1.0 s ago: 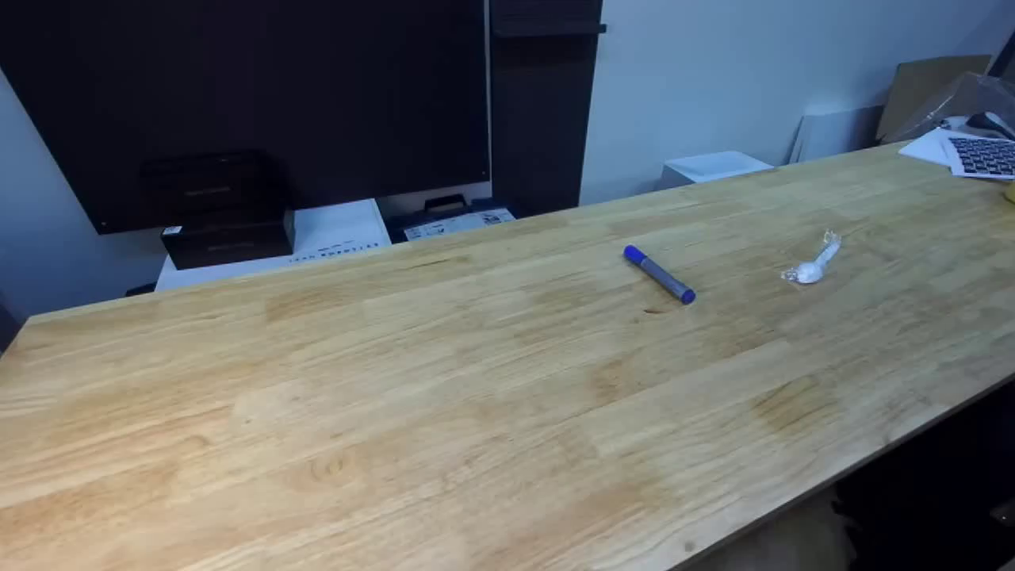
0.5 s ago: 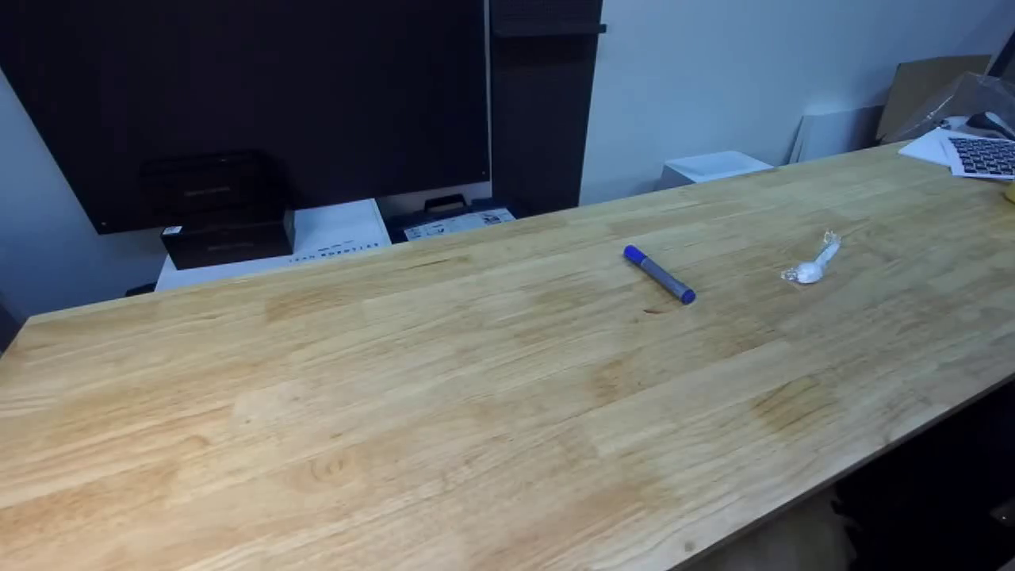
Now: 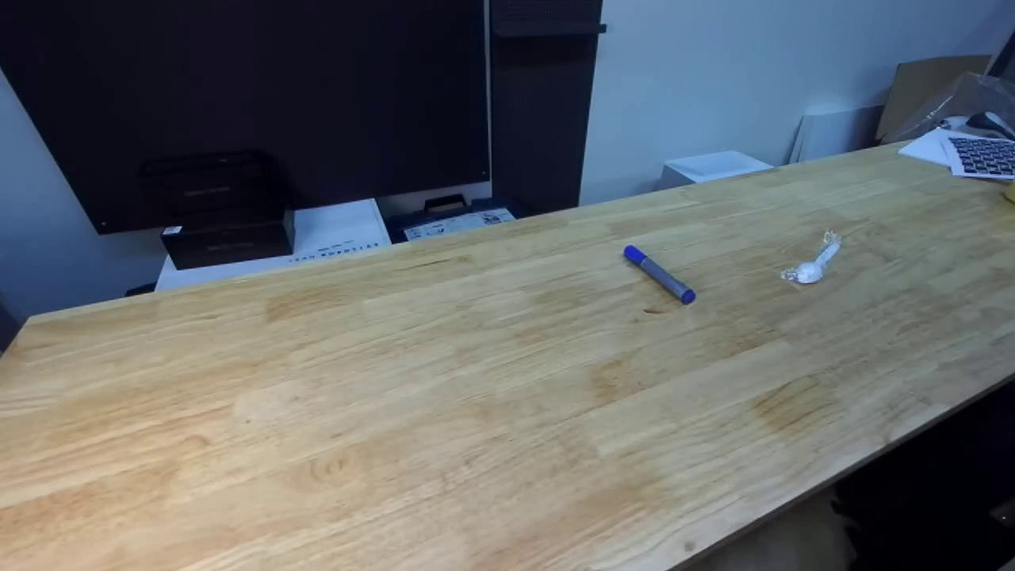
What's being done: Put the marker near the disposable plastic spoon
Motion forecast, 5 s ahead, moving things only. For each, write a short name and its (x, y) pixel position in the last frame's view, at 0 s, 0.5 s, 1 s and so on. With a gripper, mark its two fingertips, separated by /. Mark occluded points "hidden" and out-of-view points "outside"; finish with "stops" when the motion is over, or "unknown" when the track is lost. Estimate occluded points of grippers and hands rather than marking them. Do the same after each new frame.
gripper: outside outside outside outside (975, 82)/(911, 94) (879, 136)/(822, 147) (838, 163)/(786, 175) (737, 222)/(693, 234) (728, 229)/(683, 243) (699, 220)/(645, 238) (630, 255)/(573, 265)

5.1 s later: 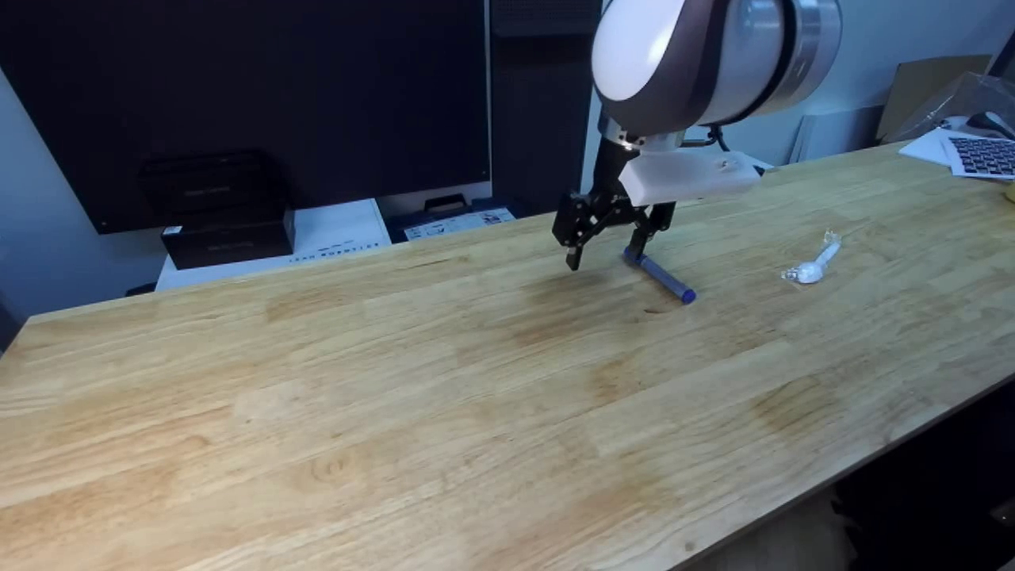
gray marker with blue cap: (658, 274) (658, 274) (658, 274) (658, 274) (658, 274) (665, 271) (668, 270) (679, 245) (705, 213) (744, 212) (760, 234)
gripper: (631, 256)/(574, 266) (669, 245)/(616, 253) (703, 251)/(651, 254) (732, 257)/(682, 269) (714, 265)/(669, 282) (687, 265)/(662, 276) (670, 265)/(661, 269) (671, 252)/(662, 255) (710, 206)/(697, 206) (757, 206)/(743, 202) (773, 237)/(760, 232)

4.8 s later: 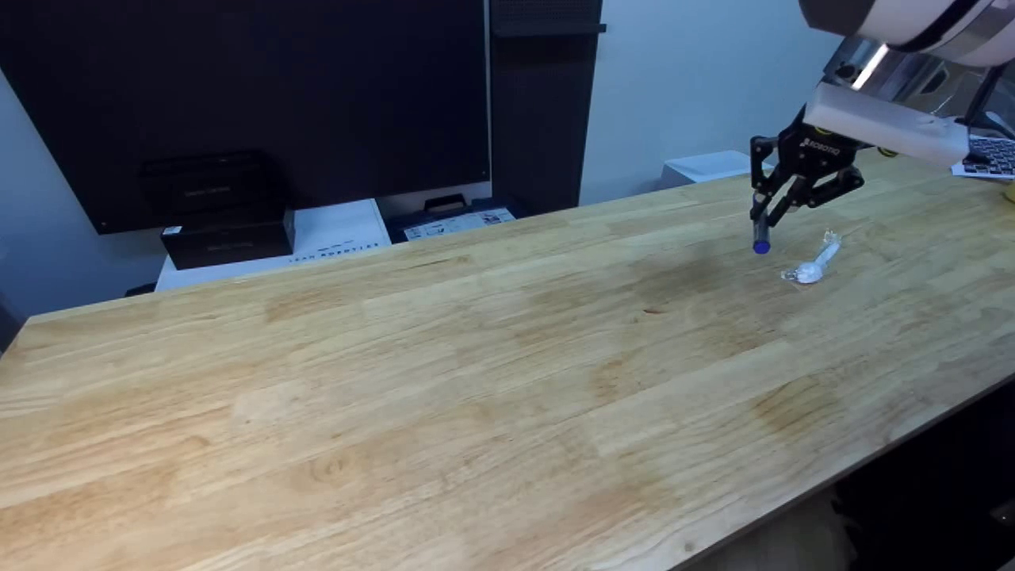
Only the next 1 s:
gray marker with blue cap: (760, 224) (760, 250) (760, 270)
gripper: (770, 221)/(756, 217) (772, 250)/(759, 245) (772, 268)/(759, 262)

